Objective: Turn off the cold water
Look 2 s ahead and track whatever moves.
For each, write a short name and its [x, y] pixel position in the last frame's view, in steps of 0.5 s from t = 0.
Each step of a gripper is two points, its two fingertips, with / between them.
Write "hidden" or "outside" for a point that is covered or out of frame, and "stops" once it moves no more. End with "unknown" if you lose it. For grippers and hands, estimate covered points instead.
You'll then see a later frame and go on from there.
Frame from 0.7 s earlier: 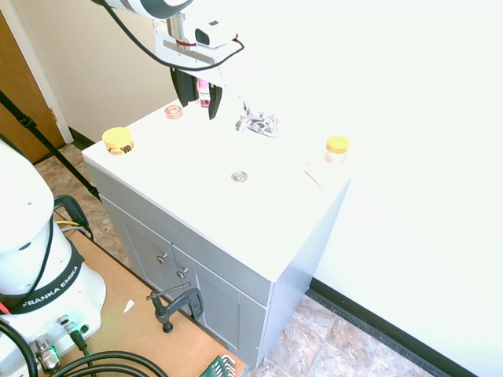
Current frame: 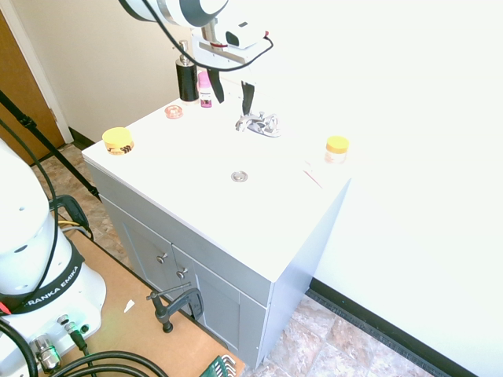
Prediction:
robot gripper: [221, 102]/[245, 115] [250, 112]/[272, 123] [263, 121]/[284, 132] [277, 128]/[298, 139] [285, 121]/[306, 131]

